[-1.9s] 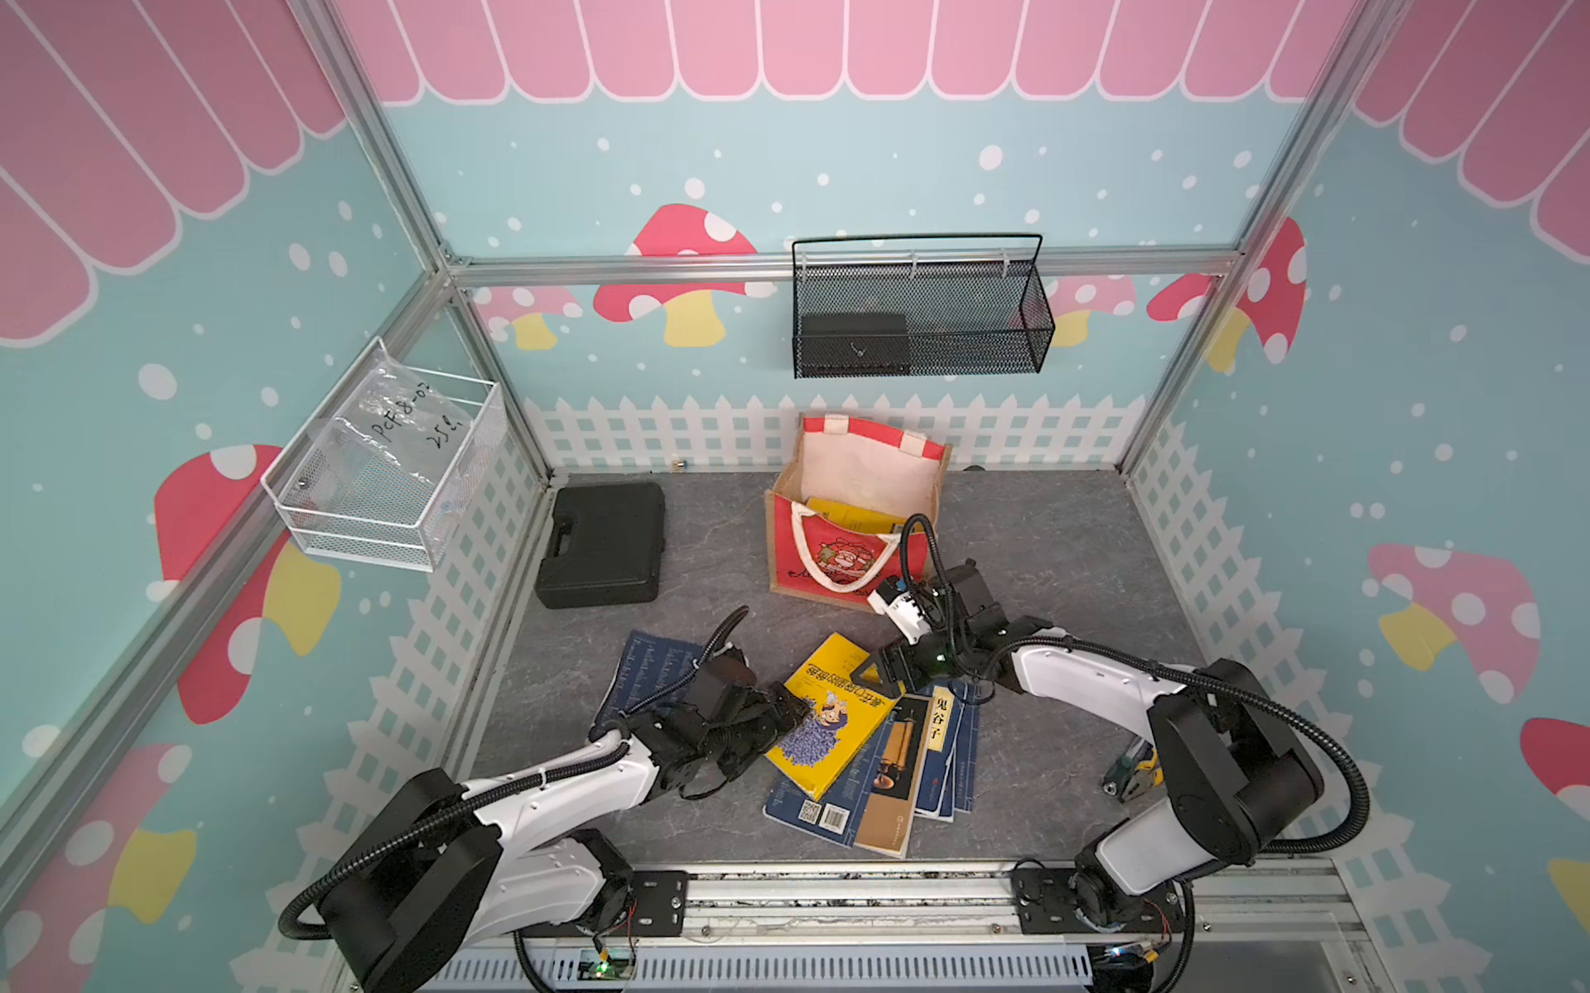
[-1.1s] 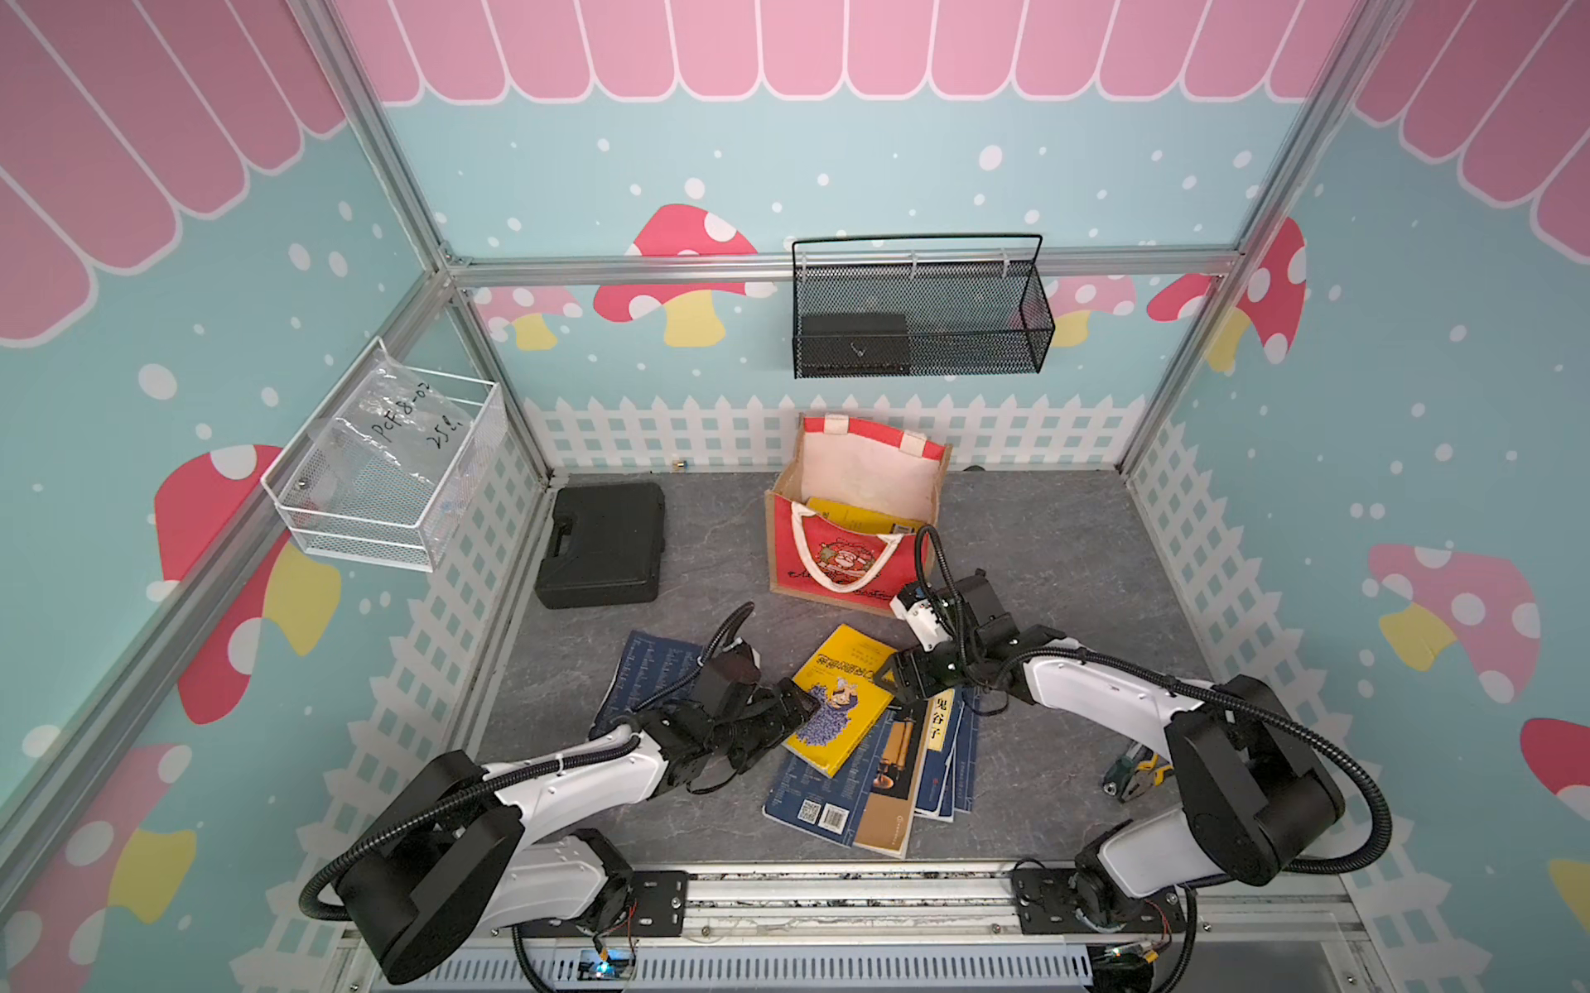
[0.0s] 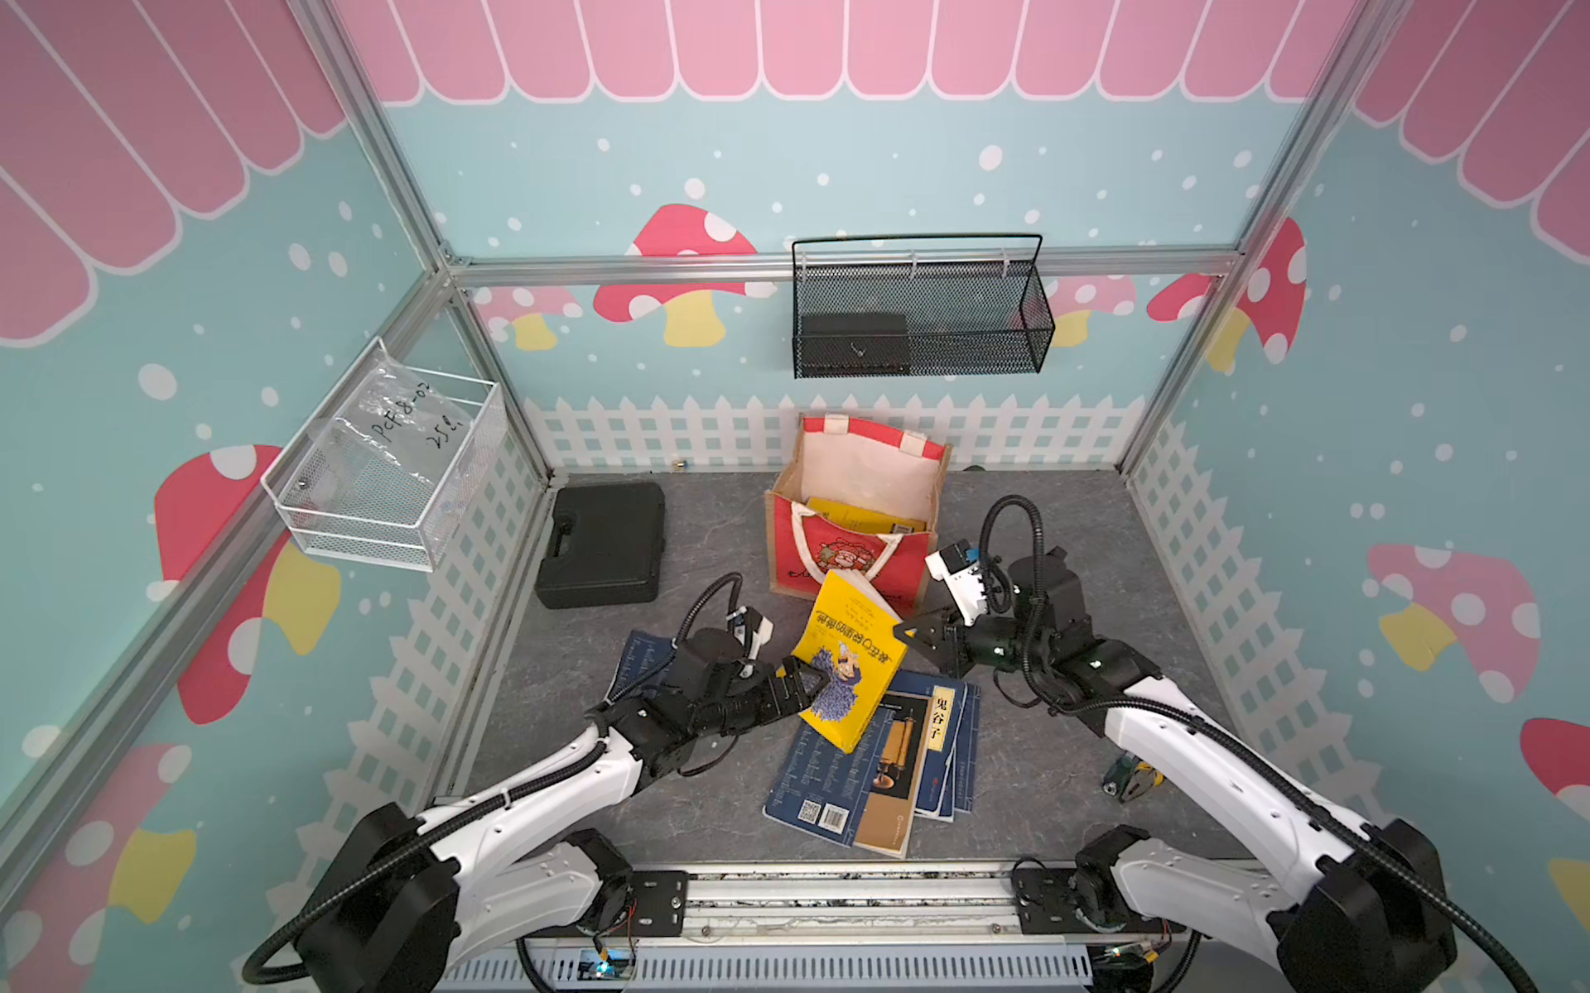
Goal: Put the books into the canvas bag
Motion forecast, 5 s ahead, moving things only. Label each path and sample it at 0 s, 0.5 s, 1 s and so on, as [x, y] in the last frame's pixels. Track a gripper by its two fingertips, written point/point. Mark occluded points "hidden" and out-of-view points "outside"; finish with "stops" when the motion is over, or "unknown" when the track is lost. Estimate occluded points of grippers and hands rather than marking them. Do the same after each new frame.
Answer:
yellow book: [847, 658] [851, 637] [870, 661] [878, 672] [854, 643] [805, 570] [794, 545] [804, 518] [864, 433] [884, 458] [880, 473]
robot's left gripper: [782, 697]/[826, 677] [802, 658]/[842, 668] [777, 630]/[820, 651] [841, 637]/[857, 662] [837, 640]/[839, 644] [774, 576]/[776, 578] [762, 550]/[763, 552] [756, 553]/[758, 555] [684, 550]/[714, 569] [671, 575]/[717, 594] [662, 580]/[708, 600]
robot's right gripper: [894, 631]/[900, 627] [915, 619]/[919, 613] [924, 619]/[928, 612] [925, 623]/[926, 614] [917, 606]/[929, 573] [908, 630]/[936, 602] [875, 595]/[885, 570] [850, 561]/[851, 557] [916, 458]/[919, 457] [925, 465]/[929, 466] [918, 472]/[923, 473]

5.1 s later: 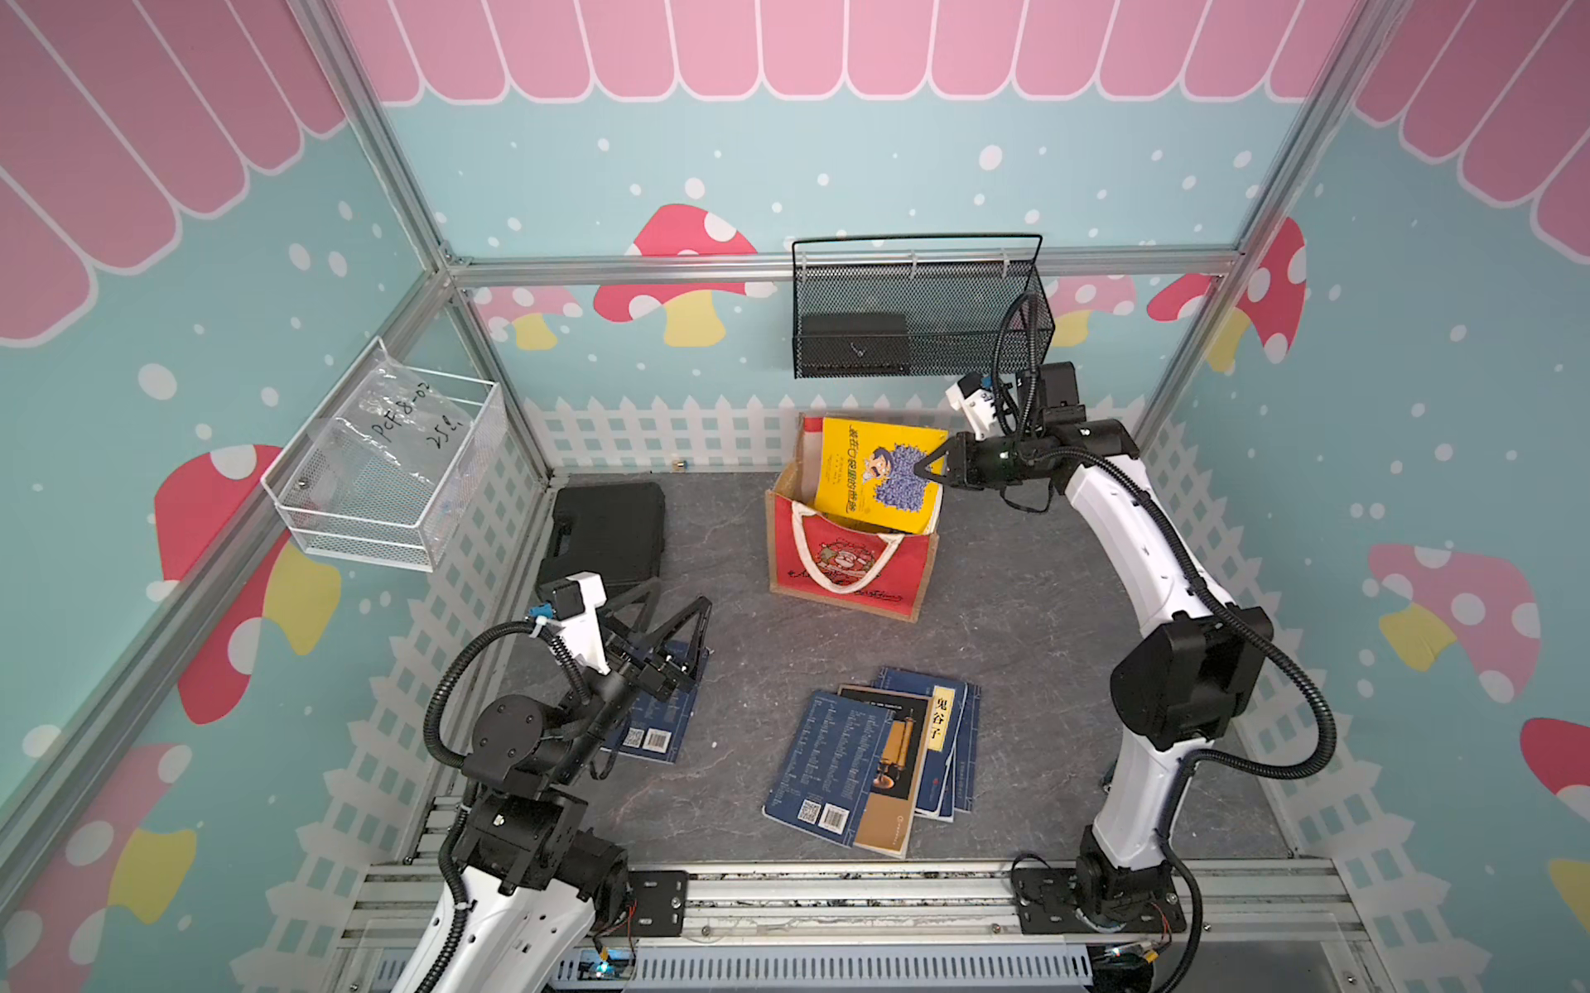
yellow book: [879, 474] [869, 487] [862, 497] [858, 511] [857, 526] stops
dark blue book: [827, 765] [827, 765] [827, 765] [827, 765] [827, 765] [827, 765] [827, 765] [822, 765] [840, 737] [840, 739] [860, 687]
robot's left gripper: [661, 581]/[707, 600] [657, 578]/[701, 597] [659, 573]/[700, 591] [681, 583]/[716, 594] [738, 628]/[772, 629] [763, 678]/[807, 676] [757, 703]/[804, 696] [789, 728]/[829, 720] [812, 717]/[844, 704] [806, 705]/[841, 699] [800, 687]/[834, 694]
robot's right gripper: [917, 469]/[923, 470] [890, 472]/[896, 473] [893, 492]/[903, 492] [880, 489]/[911, 489] [888, 447]/[939, 435] [875, 651]/[919, 623] [857, 779]/[902, 755] [839, 742]/[888, 729] [826, 701]/[870, 693] [860, 676]/[869, 676] [882, 626]/[886, 625]

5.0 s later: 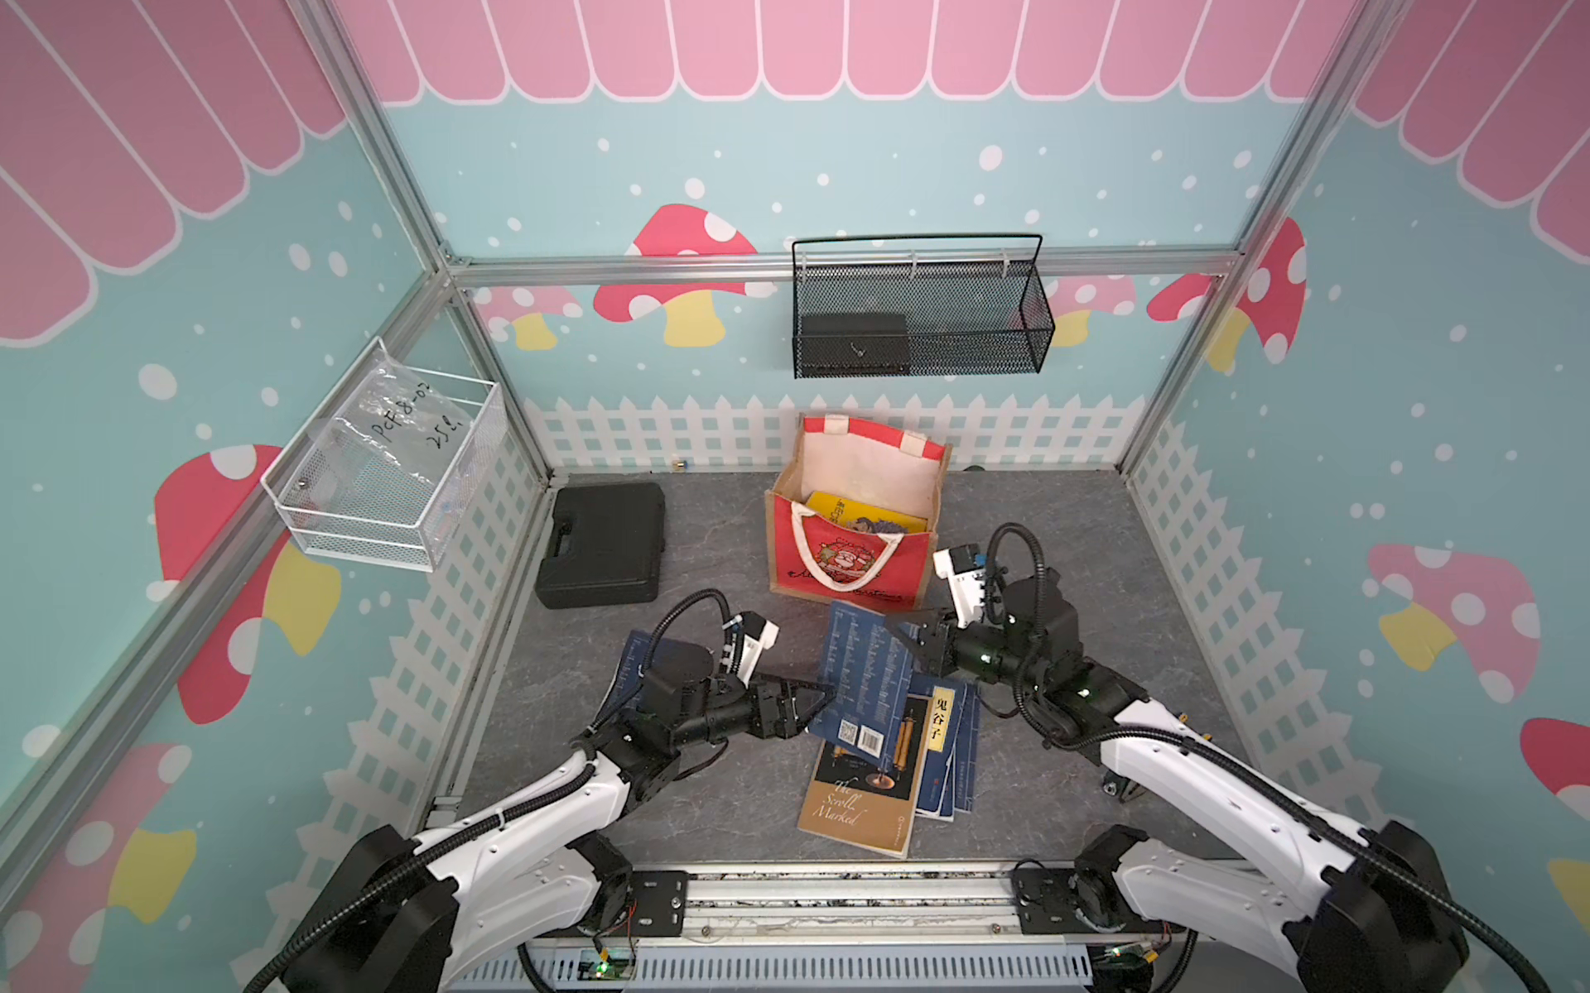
dark blue book: [862, 683] [883, 611] [868, 612] [859, 620] [846, 638] [840, 649] [840, 650] [857, 561] [881, 441] [862, 464] [857, 500]
robot's left gripper: [799, 686]/[834, 693] [806, 655]/[834, 659] [833, 621]/[833, 621] [814, 602]/[815, 602] [802, 617]/[804, 618] [799, 627]/[801, 628] [798, 628]/[800, 630] [761, 614]/[794, 635] [735, 625]/[777, 647] [728, 621]/[771, 640] [717, 611]/[760, 627]
robot's right gripper: [886, 621]/[890, 620] [942, 570]/[945, 569] [932, 586]/[935, 585] [879, 588]/[889, 575] [889, 610]/[897, 585] [889, 619]/[896, 596] [888, 617]/[890, 609] [890, 557]/[891, 555] [930, 431]/[933, 432] [899, 458]/[903, 459] [872, 474]/[887, 483]

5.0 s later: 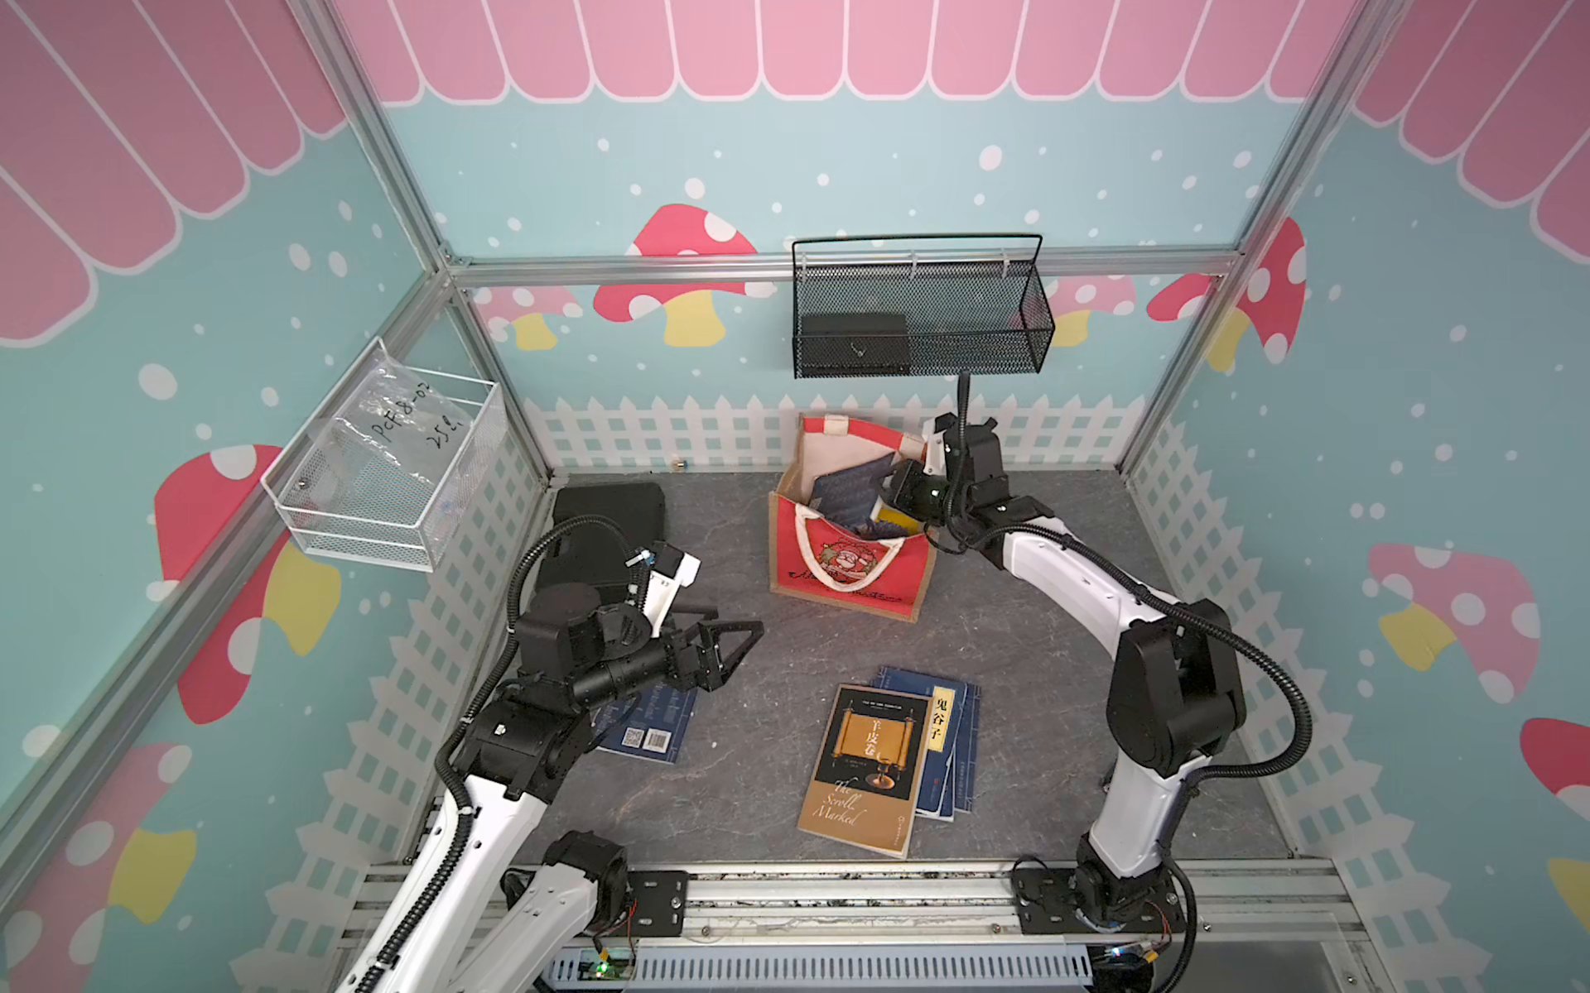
dark blue book: [648, 695] [648, 695] [648, 695] [649, 695] [653, 693] [728, 675] [734, 671] [741, 668] [749, 666] [755, 663] [768, 655]
robot's left gripper: [717, 612]/[760, 628] [692, 610]/[742, 603] [619, 667]/[666, 623] [573, 707]/[607, 648] [599, 706]/[629, 650] [683, 694]/[717, 644] [689, 682]/[719, 634] [705, 690]/[726, 664] [710, 679]/[724, 663] [719, 668]/[731, 654] [733, 666]/[743, 653]
robot's right gripper: [873, 477]/[886, 485] [855, 451]/[892, 465] [813, 500]/[860, 475] [815, 654]/[852, 617] [800, 706]/[837, 673] [747, 681]/[789, 658] [746, 694]/[789, 676] [745, 684]/[787, 667] [745, 681]/[782, 663] stops

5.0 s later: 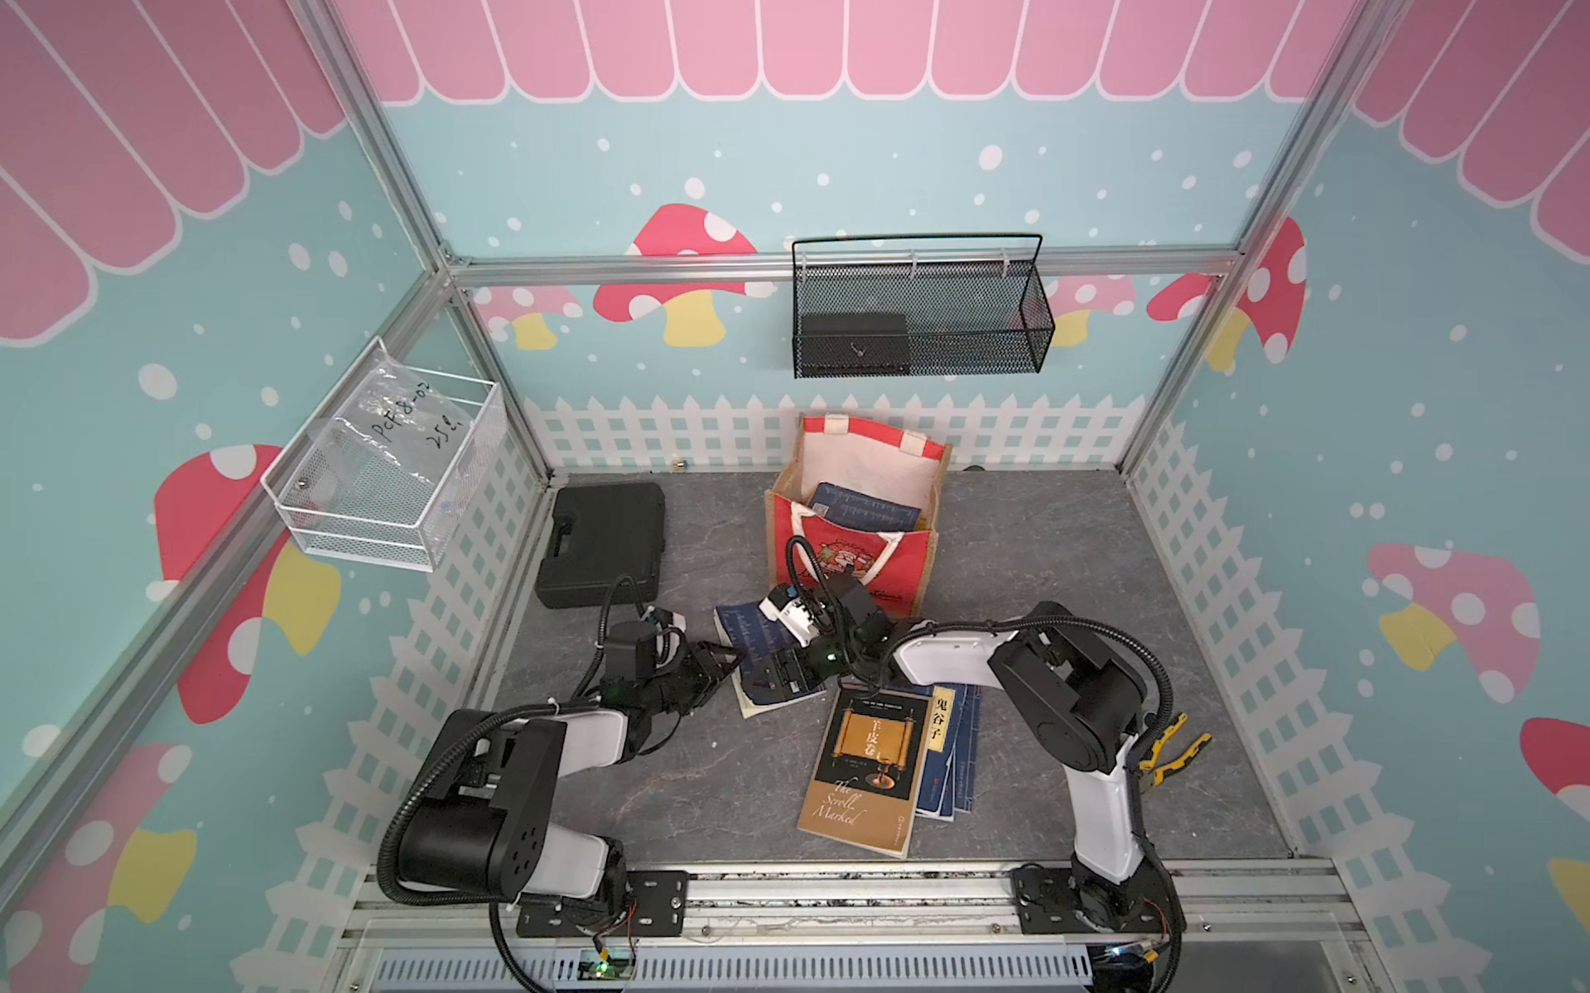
dark blue book: [768, 655] [775, 643] [768, 640] [775, 635] [795, 628] [822, 640] [837, 710] [832, 703] [821, 646] [826, 597] [875, 495]
robot's left gripper: [733, 666]/[743, 653] [748, 660]/[749, 658] [744, 645]/[745, 644] [737, 638]/[738, 638] [752, 651]/[761, 647] [717, 590]/[752, 590] [791, 646]/[818, 678] [819, 679]/[820, 682] [783, 617]/[784, 618] [782, 570]/[783, 570] [761, 570]/[777, 573]
robot's right gripper: [743, 685]/[772, 668] [754, 683]/[781, 666] [799, 662]/[829, 650] [807, 653]/[825, 645] [814, 638]/[815, 637] [843, 652]/[845, 649] [862, 717]/[861, 712] [865, 725]/[864, 719] [873, 682]/[883, 639] [861, 632]/[868, 614] [901, 547]/[902, 546]

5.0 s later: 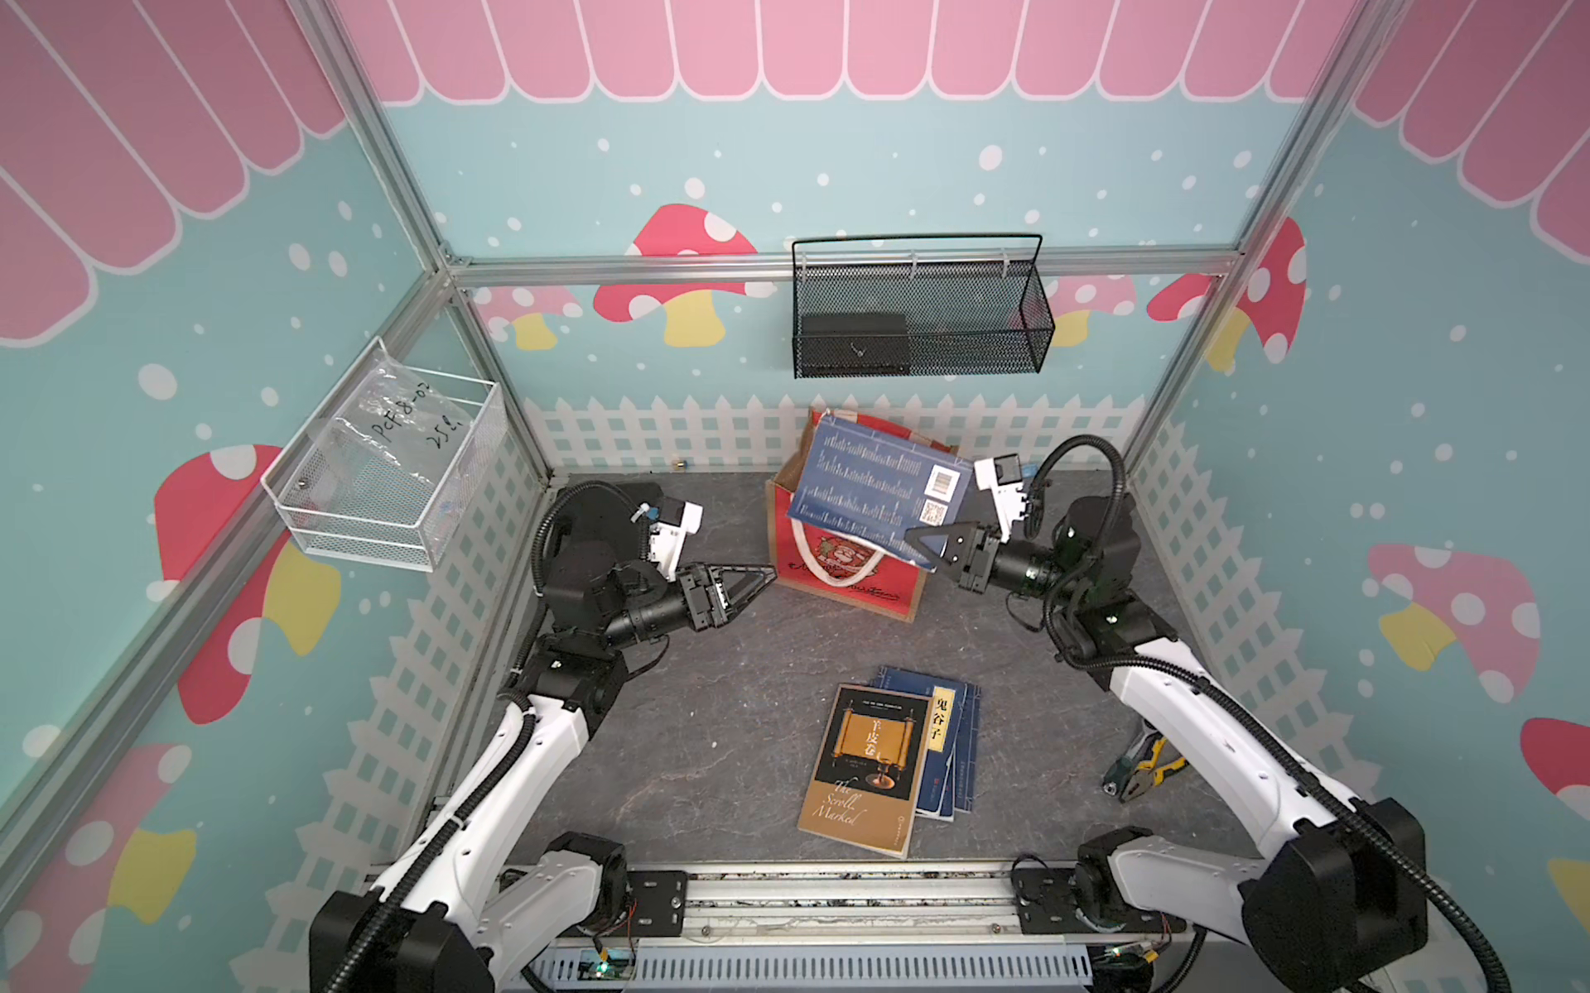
dark blue book: [879, 487] [883, 467] [874, 467] [862, 495] [860, 514] stops
robot's left gripper: [757, 571]/[773, 573] [729, 584]/[754, 589] [725, 583]/[751, 588] [727, 582]/[754, 588] [742, 600]/[768, 603] [797, 659]/[835, 664] [798, 708]/[840, 709] [813, 715]/[853, 708] [818, 725]/[857, 718] stops
robot's right gripper: [906, 535]/[908, 534] [908, 459]/[911, 461] [893, 485]/[896, 487] [867, 479]/[884, 492] [862, 466]/[894, 488] [879, 512]/[925, 510] [883, 720]/[928, 707] [878, 828]/[920, 812] [868, 832]/[905, 821] [855, 793]/[893, 787] [886, 747]/[892, 748]

